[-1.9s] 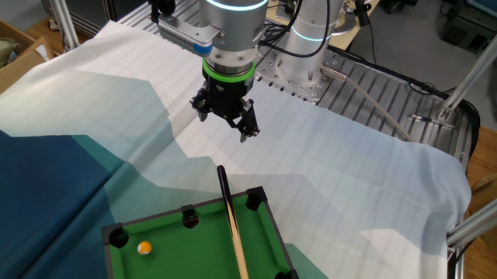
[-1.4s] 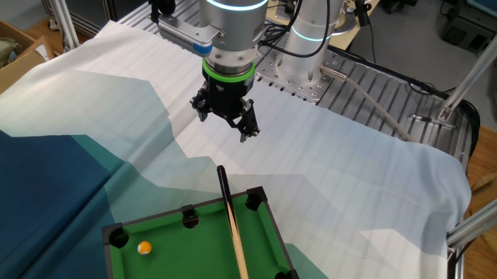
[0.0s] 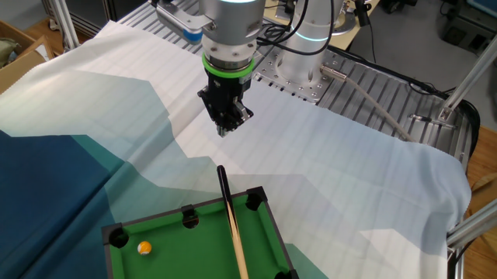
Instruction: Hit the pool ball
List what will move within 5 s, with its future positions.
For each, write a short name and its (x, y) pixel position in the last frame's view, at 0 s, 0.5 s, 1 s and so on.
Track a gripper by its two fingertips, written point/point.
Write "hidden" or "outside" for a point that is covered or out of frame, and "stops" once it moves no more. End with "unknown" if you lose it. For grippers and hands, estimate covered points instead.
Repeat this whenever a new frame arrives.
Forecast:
gripper: (225, 135)/(223, 134) (224, 136)/(224, 136) (224, 139)/(224, 139) (222, 153)/(222, 153) (216, 174)/(216, 174) (220, 176)/(220, 176) (222, 177)/(222, 177) (223, 180)/(223, 179) (230, 183)/(218, 178) (233, 184)/(216, 178) (234, 185)/(217, 180)

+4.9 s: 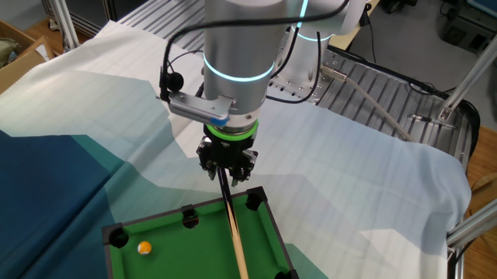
wooden pool cue with black handle: (234, 230) (234, 230) (234, 230) (234, 230) (234, 230) (234, 230) (234, 230) (234, 230) (213, 233) (206, 232) (201, 226)
gripper: (234, 184)/(217, 179) (234, 186)/(217, 181) (235, 188)/(216, 182) (237, 191)/(213, 183) (237, 193)/(213, 185) (236, 194)/(211, 186) (236, 195)/(212, 187) (236, 194)/(213, 187) (231, 193)/(218, 189) (229, 192)/(222, 190) (234, 180)/(227, 178)

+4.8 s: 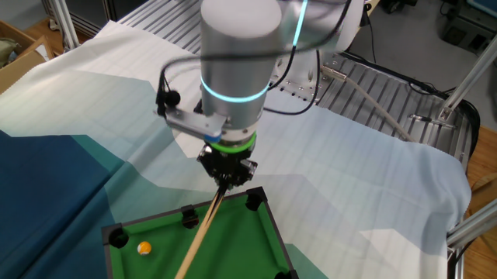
wooden pool cue with black handle: (202, 231) (199, 218) (200, 197) (205, 178) (205, 171) (199, 173) (199, 176) (200, 179) (208, 182) (222, 186) (240, 192)
gripper: (231, 186)/(224, 183) (240, 172)/(234, 169) (254, 160)/(249, 156) (261, 154)/(257, 149) (262, 152)/(258, 147) (257, 157)/(254, 152) (257, 158)/(254, 152) (258, 156)/(253, 152) (262, 161)/(258, 156) (279, 173)/(276, 168) (305, 189)/(302, 183)

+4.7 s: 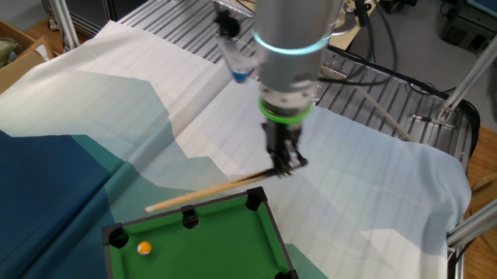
wooden pool cue with black handle: (224, 187) (250, 195) (256, 207) (262, 219) (260, 219) (258, 219) (257, 220) (257, 220) (257, 220) (262, 217) (278, 228)
gripper: (285, 176)/(282, 171) (308, 191)/(306, 185) (312, 206)/(310, 200) (319, 219)/(317, 212) (317, 220)/(316, 213) (315, 221)/(314, 215) (315, 221)/(313, 214) (315, 221)/(313, 214) (315, 220)/(313, 213) (318, 220)/(317, 214) (335, 233)/(335, 226)

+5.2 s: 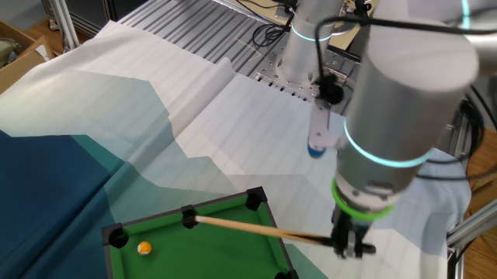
wooden pool cue with black handle: (285, 234) (276, 258) (269, 268) (266, 268) (261, 270) (258, 274) (257, 275) (258, 277) (257, 277) (256, 277) (260, 273)
gripper: (343, 255)/(343, 247) outside/(330, 271) outside/(325, 277) outside outside outside outside outside outside outside outside

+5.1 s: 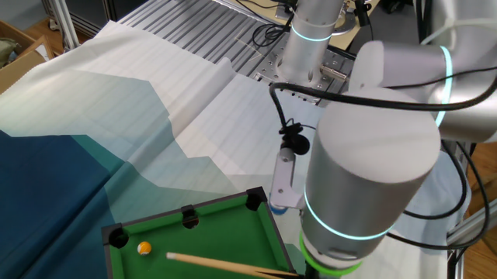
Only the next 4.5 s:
wooden pool cue with black handle: (262, 272) (266, 271) (269, 276) (267, 277) (260, 277) (257, 277) (253, 277) (247, 277) (241, 277) (238, 277)

